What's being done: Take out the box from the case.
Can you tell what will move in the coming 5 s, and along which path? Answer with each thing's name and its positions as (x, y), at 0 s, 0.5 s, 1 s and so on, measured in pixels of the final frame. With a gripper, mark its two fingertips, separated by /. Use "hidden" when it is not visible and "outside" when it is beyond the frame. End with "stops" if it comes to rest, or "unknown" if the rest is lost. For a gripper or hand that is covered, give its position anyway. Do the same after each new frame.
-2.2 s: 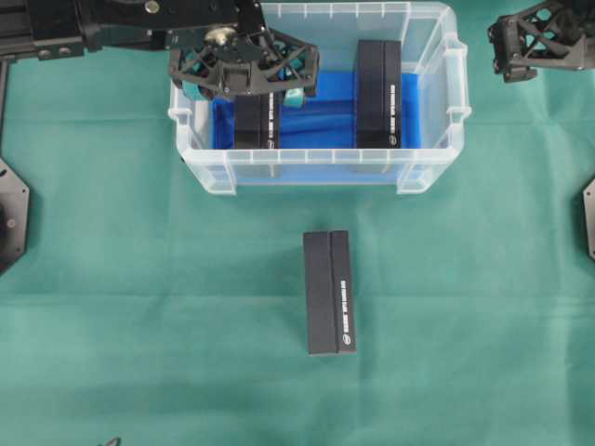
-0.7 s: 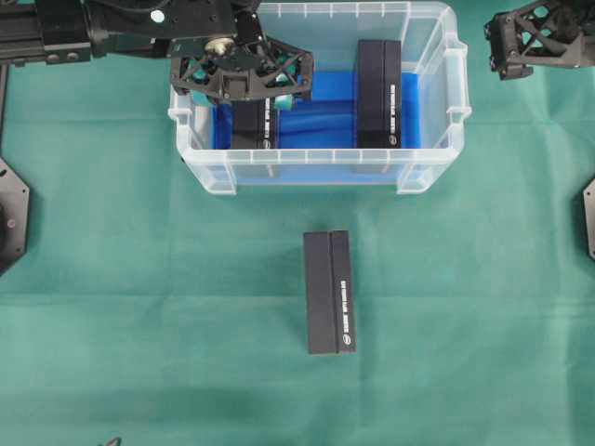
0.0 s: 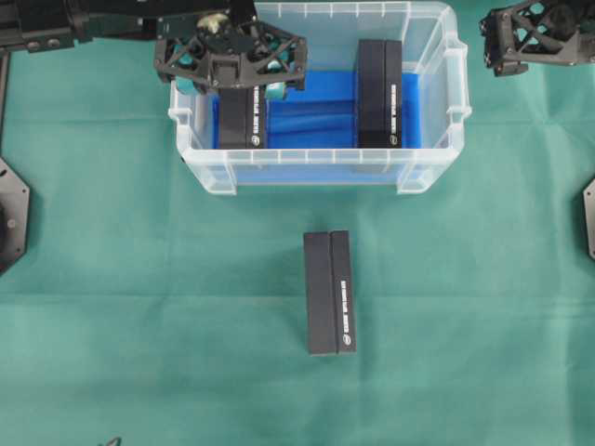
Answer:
black camera box: (244, 95) (257, 81) (247, 57) (246, 59) (245, 59) (244, 77) (241, 142) (234, 204) (226, 244) (219, 280) (218, 295)
robot's left gripper: (229, 85)/(270, 87) (236, 53)/(282, 55) (223, 25)/(273, 25) (221, 27)/(272, 28) (221, 28)/(272, 29) (221, 33)/(271, 34) (217, 110)/(268, 114) (209, 213)/(261, 218) (191, 244)/(243, 249) (196, 268)/(243, 271) (196, 283)/(238, 286)

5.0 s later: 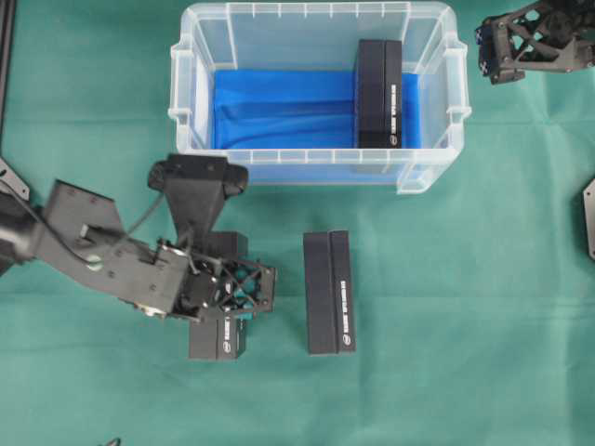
robot's left gripper: (197, 284)/(239, 287) (197, 286)/(238, 290) (188, 291)/(253, 296) (188, 288)/(255, 292) (173, 273)/(249, 276) (153, 263)/(233, 268) (64, 269)/(143, 273) (45, 247)/(123, 247) (42, 145)/(119, 144) (30, 76)/(106, 72) (29, 74)/(106, 70)
robot's right gripper: (479, 50)/(545, 48) (480, 50)/(546, 48) (479, 53)/(545, 50) (479, 53)/(545, 50) (478, 54)/(544, 51) (478, 53)/(545, 50) (482, 55)/(548, 52) (484, 57)/(552, 53) stops

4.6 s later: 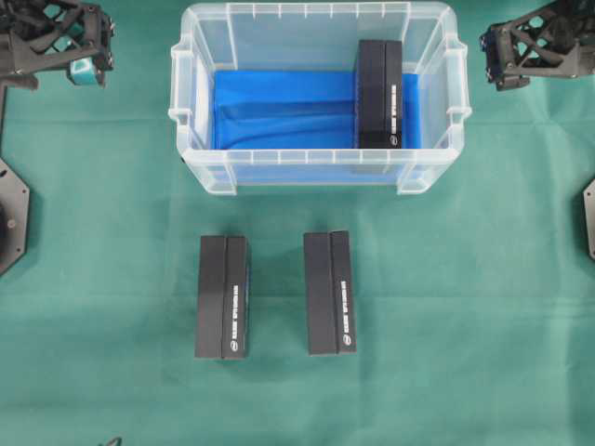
robot's left gripper: (29, 73)/(105, 69) (30, 73)/(106, 70) (37, 71)/(113, 66) (45, 69)/(119, 64) (48, 72)/(122, 68) stops
robot's right gripper: (486, 57)/(554, 55) (487, 57)/(554, 56) (458, 58)/(526, 57) (396, 64)/(462, 62) (358, 70)/(424, 70) (355, 69)/(420, 71) (355, 68)/(420, 70) (355, 68)/(420, 70) (355, 68)/(420, 69) (352, 71)/(417, 72) (348, 80)/(412, 79)

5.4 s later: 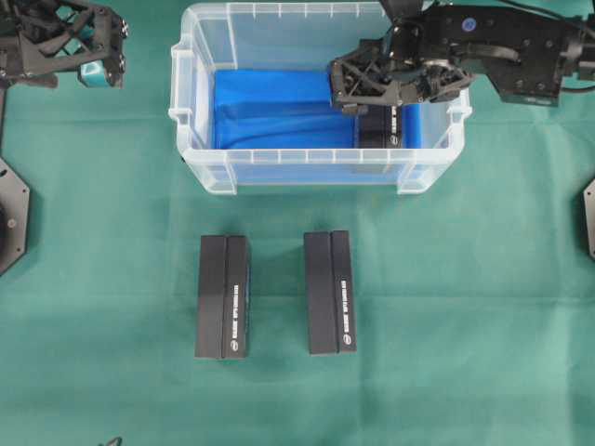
black camera box: (378, 98) (379, 98) (381, 98) (390, 83) (400, 69) (408, 59) (414, 63) (419, 81) (423, 150) (425, 218) (421, 260)
robot's right gripper: (349, 87)/(412, 87) (343, 92)/(405, 92) (351, 92)/(397, 92) (356, 85)/(402, 86) (377, 49)/(428, 52) (381, 16)/(437, 22) (386, 12)/(443, 18) (394, 41)/(453, 44) (394, 106)/(455, 107) (399, 204)/(461, 206) (402, 235)/(465, 235)

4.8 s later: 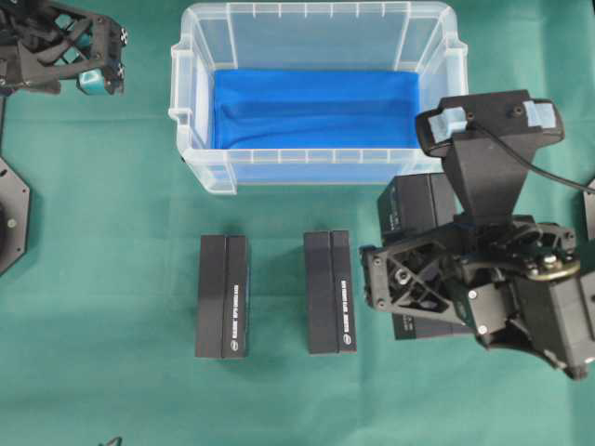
black camera box: (423, 256) (418, 264) (411, 281) (409, 289) stops
robot's right gripper: (399, 236)/(461, 237) (394, 244)/(454, 244) (389, 267)/(441, 269) (390, 276)/(439, 278) (388, 278)/(437, 280) (384, 277)/(447, 279) (387, 270)/(455, 272) (387, 246)/(462, 248) (391, 241)/(469, 244) (473, 238)/(551, 241) (506, 222)/(583, 223)

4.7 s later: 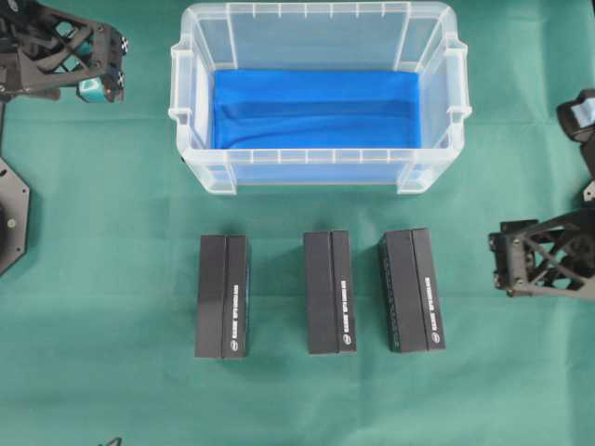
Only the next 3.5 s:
robot's left gripper: (51, 84)/(124, 84) (52, 89)/(125, 89) (48, 91)/(121, 90) (42, 92)/(116, 91) stops
robot's right gripper: (499, 236)/(577, 238) (508, 193)/(584, 193) (509, 114)/(583, 114) (510, 74)/(583, 76) stops

